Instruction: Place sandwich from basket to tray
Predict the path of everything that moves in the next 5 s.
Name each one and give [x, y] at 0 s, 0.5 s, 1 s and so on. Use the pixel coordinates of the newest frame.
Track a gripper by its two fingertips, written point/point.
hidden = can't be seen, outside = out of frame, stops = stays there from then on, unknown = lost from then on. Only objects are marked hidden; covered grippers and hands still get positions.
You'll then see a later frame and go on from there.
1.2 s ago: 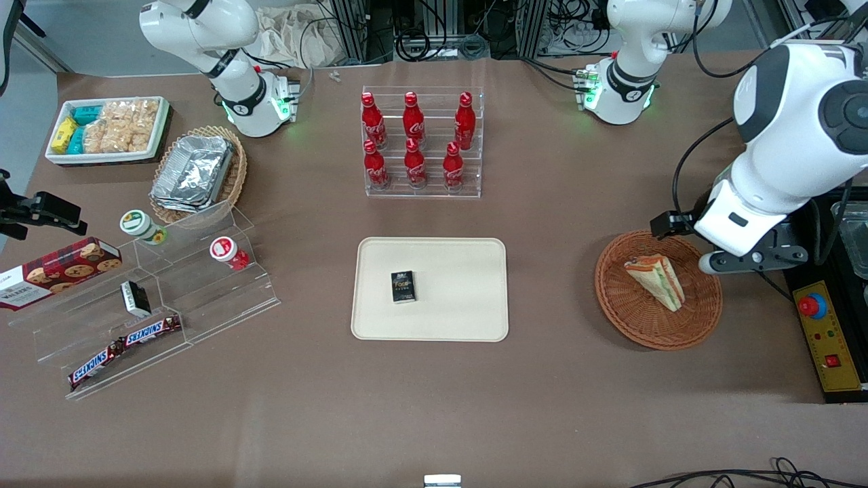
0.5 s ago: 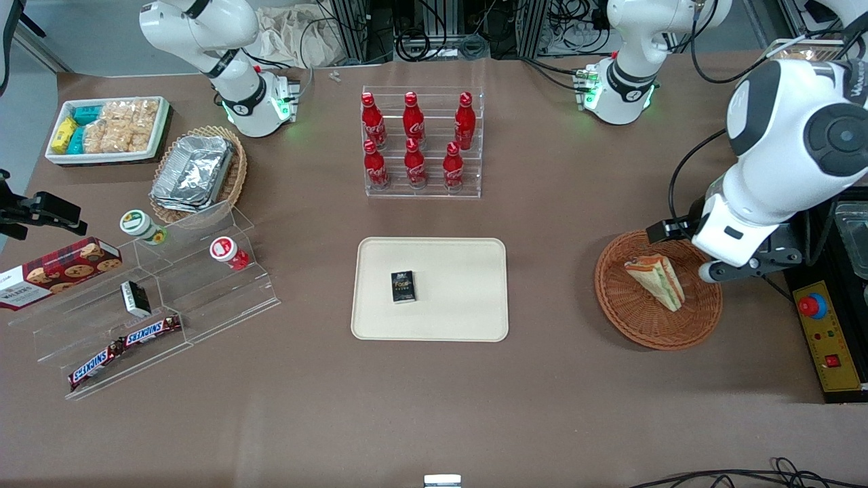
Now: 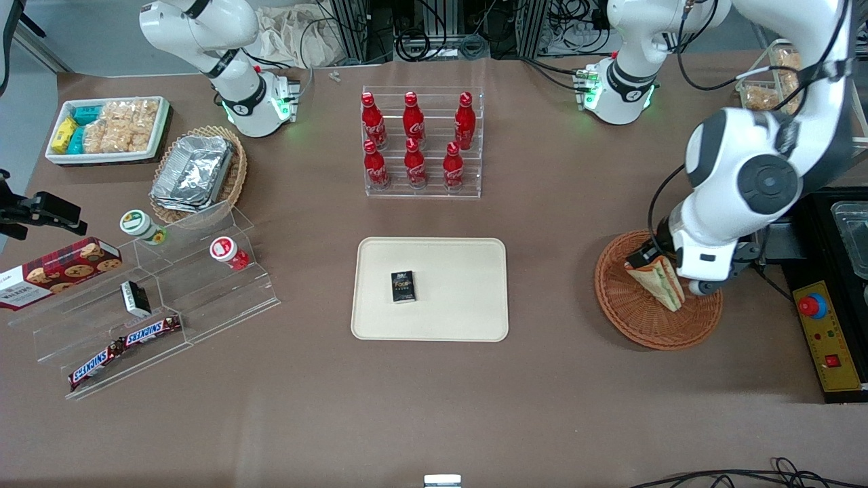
wrapped triangular sandwich: [658, 279] [658, 279] [658, 279] [658, 279] [658, 279] [658, 279] [672, 274] [694, 265] [682, 258] hidden hidden
gripper: [640, 265]/[673, 239] [647, 276]/[674, 250] [654, 280]/[680, 253] [656, 287]/[680, 260] [659, 291]/[682, 265] [658, 291]/[675, 271] [664, 281]/[668, 276] [700, 269]/[706, 265] [652, 251]/[660, 249] [535, 253]/[542, 253] [501, 273]/[507, 273]

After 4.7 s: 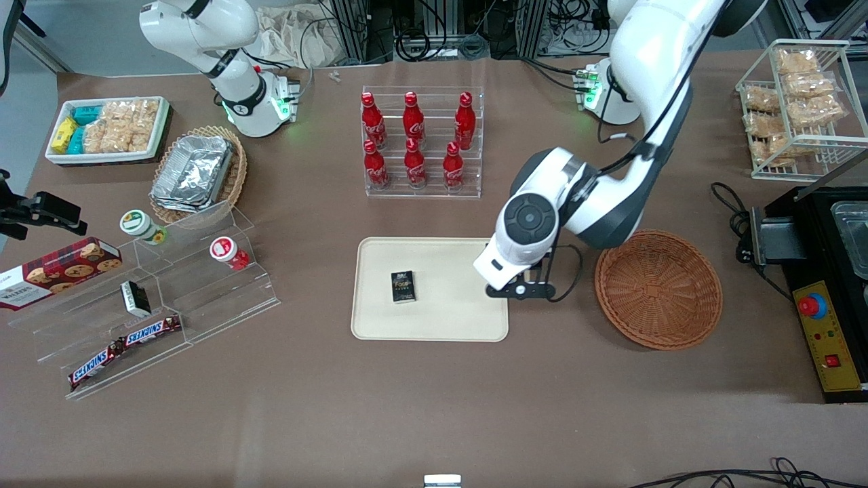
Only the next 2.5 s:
gripper: [512, 262]/[519, 262] [497, 277]/[503, 277] [490, 284]/[496, 284] [470, 282]/[501, 283] [514, 255]/[558, 253] [613, 218]/[663, 211]

